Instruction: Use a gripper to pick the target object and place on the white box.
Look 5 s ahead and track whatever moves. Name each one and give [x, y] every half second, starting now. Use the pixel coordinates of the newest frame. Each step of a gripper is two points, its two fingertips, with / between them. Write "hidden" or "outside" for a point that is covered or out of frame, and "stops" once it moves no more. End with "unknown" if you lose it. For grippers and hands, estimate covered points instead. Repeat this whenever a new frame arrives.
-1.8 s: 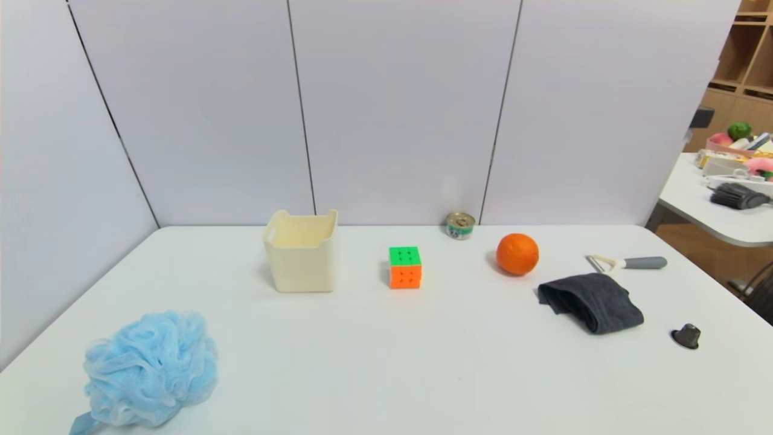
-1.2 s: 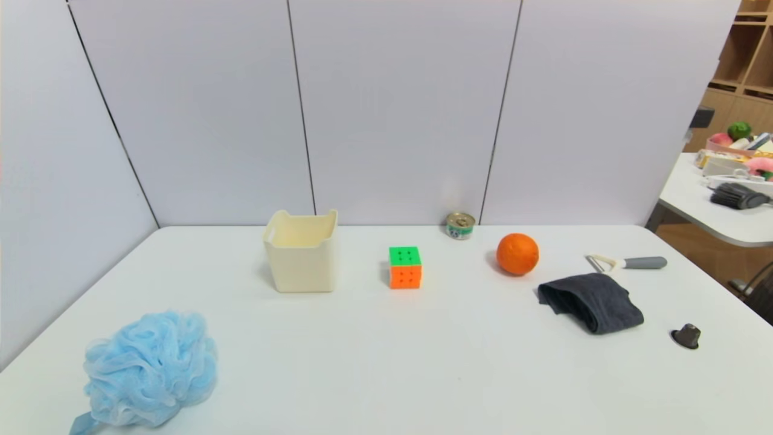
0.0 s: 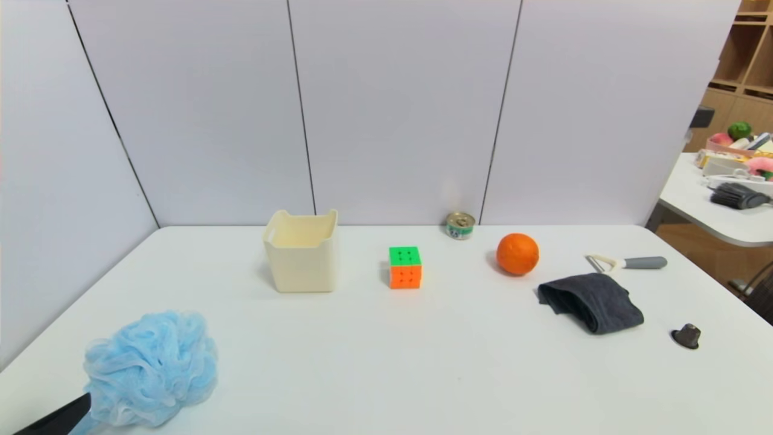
blue mesh bath sponge: [150, 370] [150, 370] [150, 370] [151, 369] [156, 365] [157, 366] [156, 361] [174, 284] [211, 182] [267, 180] [289, 205]
robot's left gripper: [1, 379]/[76, 399] [73, 304]/[153, 312] [94, 339]/[167, 347] [108, 350]/[179, 357] [136, 354]/[201, 359] [145, 362]/[196, 367] [155, 358]/[183, 361] [175, 279]/[201, 283] [210, 177]/[234, 183] [268, 170]/[288, 177] [292, 198]/[309, 206]

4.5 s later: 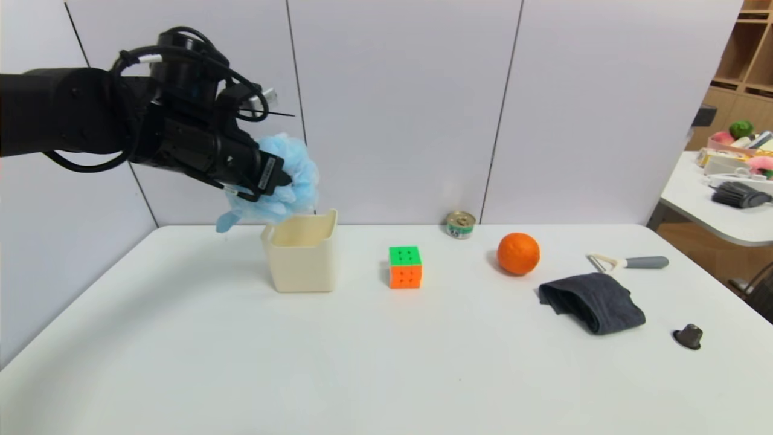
blue mesh bath sponge: [271, 180] [290, 207] [294, 220] stops
robot's left gripper: [271, 172]/[291, 179] [292, 200]/[310, 208] [300, 221]/[316, 229] [307, 231]/[322, 238] [304, 228]/[325, 238] [293, 221]/[326, 236] [285, 205]/[324, 222] [268, 181]/[311, 198] [218, 162]/[270, 182] [83, 227]/[156, 256] outside/[43, 413]

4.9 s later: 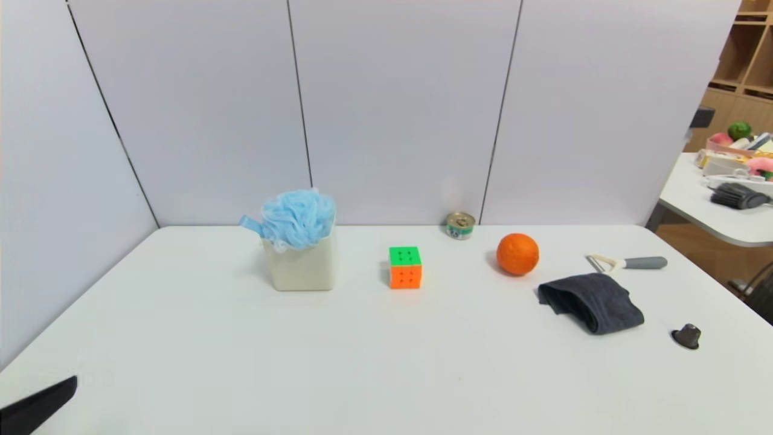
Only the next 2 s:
robot's left gripper: outside/[64, 375] outside/[25, 427] outside outside outside

